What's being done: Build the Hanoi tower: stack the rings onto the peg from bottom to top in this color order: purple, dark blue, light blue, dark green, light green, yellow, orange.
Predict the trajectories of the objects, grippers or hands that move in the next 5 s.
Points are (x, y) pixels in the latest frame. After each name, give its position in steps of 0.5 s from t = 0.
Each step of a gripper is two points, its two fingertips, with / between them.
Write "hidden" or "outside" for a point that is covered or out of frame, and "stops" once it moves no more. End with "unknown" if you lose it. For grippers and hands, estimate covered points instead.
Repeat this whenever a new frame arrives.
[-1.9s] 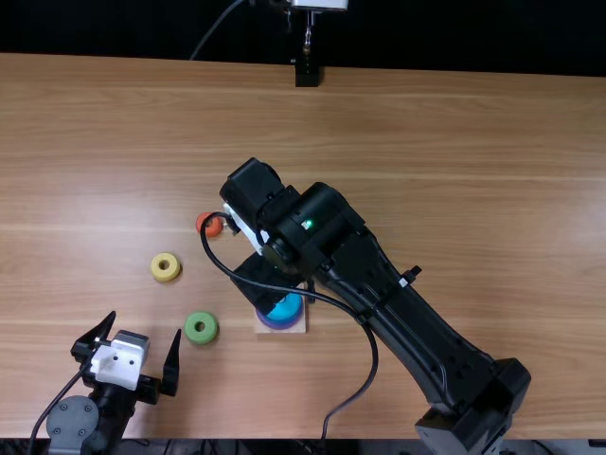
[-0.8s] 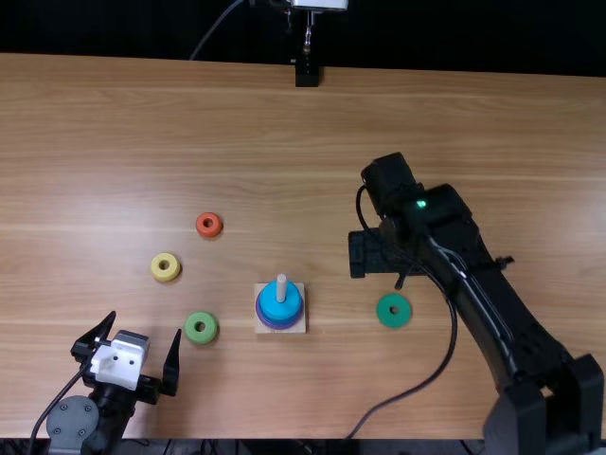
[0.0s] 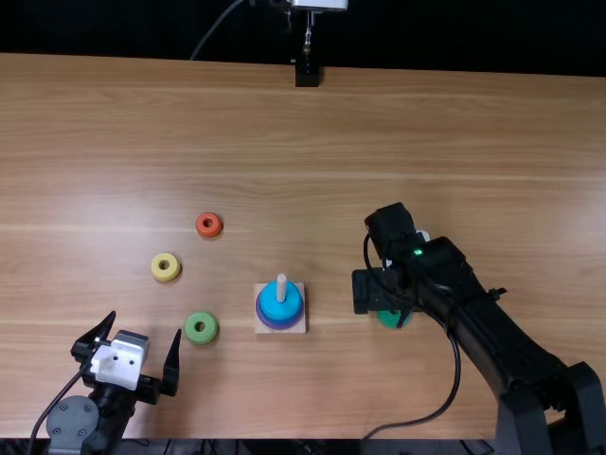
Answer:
dark green ring: (393, 310) (393, 310) (393, 310) (392, 310) (395, 311) (393, 298) hidden hidden hidden (281, 298) (281, 297)
robot's right gripper: (362, 297)/(418, 293) (361, 297)/(415, 295) (362, 311)/(416, 311) (371, 303)/(402, 303) (371, 304)/(404, 303) (373, 308)/(408, 296) (322, 277)/(357, 254) (280, 281)/(312, 254) (261, 286)/(291, 257) (257, 286)/(287, 258) (242, 282)/(284, 245)

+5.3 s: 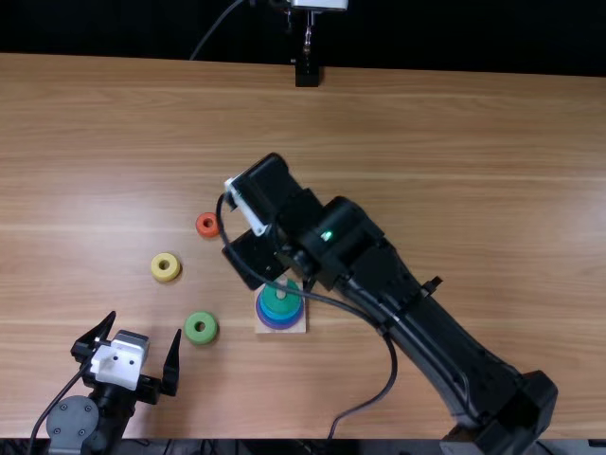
robot's left gripper: (119, 315)/(180, 332) (119, 315)/(180, 332) (119, 315)/(180, 332) (119, 315)/(180, 332) (119, 315)/(180, 332) (119, 315)/(180, 332) (119, 315)/(180, 332) (119, 315)/(180, 332) (119, 315)/(180, 332) (90, 313)/(155, 318) (83, 299)/(150, 304)
robot's right gripper: (239, 251)/(287, 214) (375, 183)/(438, 169) (418, 217)/(483, 210) (450, 254)/(517, 254) (448, 298)/(514, 299) (445, 307)/(508, 310) (443, 315)/(506, 317) stops

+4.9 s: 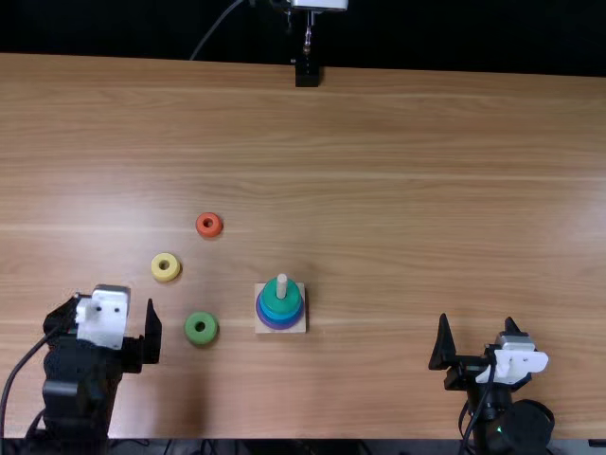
light green ring: (201, 327) (201, 327) (201, 327) hidden hidden hidden hidden hidden hidden (196, 315) (196, 298)
robot's left gripper: (81, 295)/(149, 301) (84, 287)/(151, 284) (110, 302)/(171, 293) (151, 324)/(209, 323) (163, 329)/(220, 335) (165, 331)/(221, 339) (169, 325)/(224, 332) (176, 322)/(220, 328) (182, 323)/(214, 327) (180, 312)/(214, 316) (179, 293)/(215, 297)

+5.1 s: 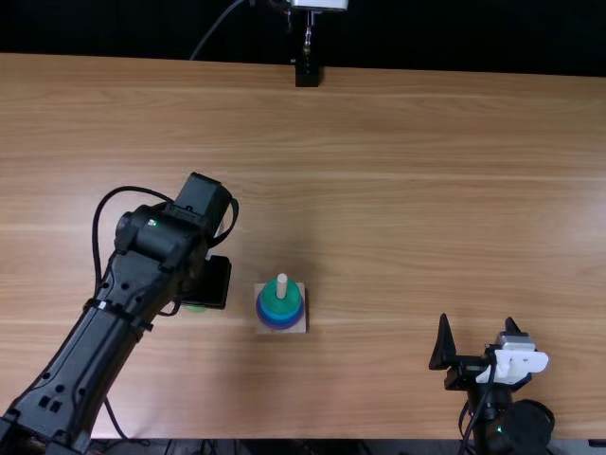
light green ring: (196, 296) (222, 278) hidden hidden hidden hidden hidden (280, 293) stops
robot's left gripper: (179, 291)/(215, 294) (202, 272)/(240, 273) (230, 263)/(268, 263) (245, 255)/(284, 254) (251, 266)/(289, 263) (261, 274)/(300, 272) (265, 274)/(303, 271) (260, 275)/(309, 272) (234, 262)/(293, 252) (175, 233)/(238, 223) (133, 252)/(195, 256)

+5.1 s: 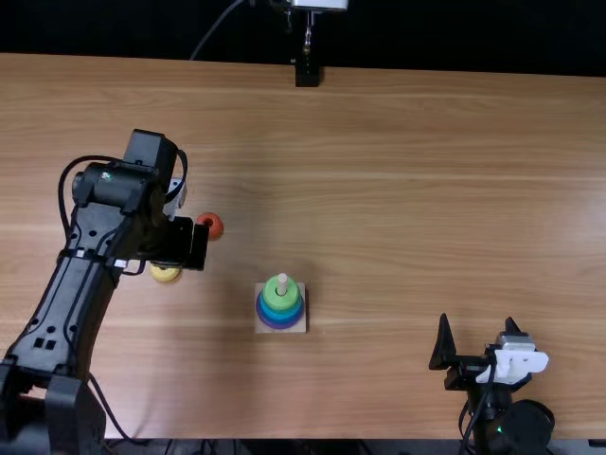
yellow ring: (166, 266) (166, 266) (166, 266) (166, 266) hidden hidden hidden (157, 268) (160, 270) (169, 248) (204, 248)
robot's left gripper: (133, 253)/(195, 258) (136, 250)/(193, 258) (129, 264)/(183, 273) (130, 258)/(184, 269) (130, 269)/(183, 279) (127, 269)/(180, 279) (133, 263)/(178, 271) (144, 259)/(172, 264) (141, 273)/(171, 275) (148, 243)/(181, 243) (187, 243)/(221, 243)

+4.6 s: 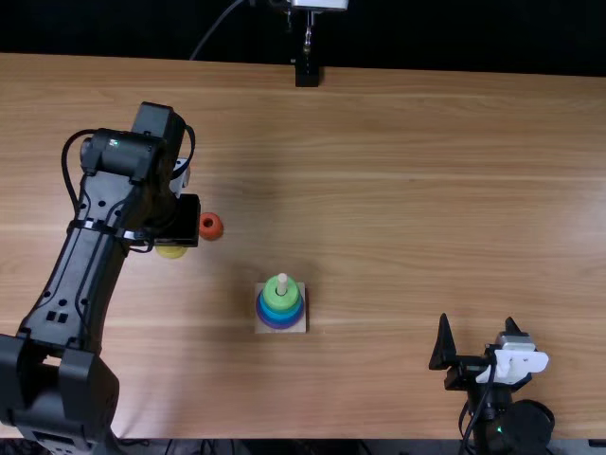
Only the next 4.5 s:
yellow ring: (170, 244) (212, 251) (248, 260) (271, 264) (278, 267) hidden (283, 282) stops
robot's left gripper: (155, 240)/(188, 240) (195, 245)/(229, 245) (232, 262)/(266, 262) (251, 257)/(286, 256) (259, 265)/(294, 263) (265, 269)/(300, 268) (264, 276)/(299, 274) (259, 280)/(304, 278) (254, 281)/(313, 278) (253, 237)/(317, 238)

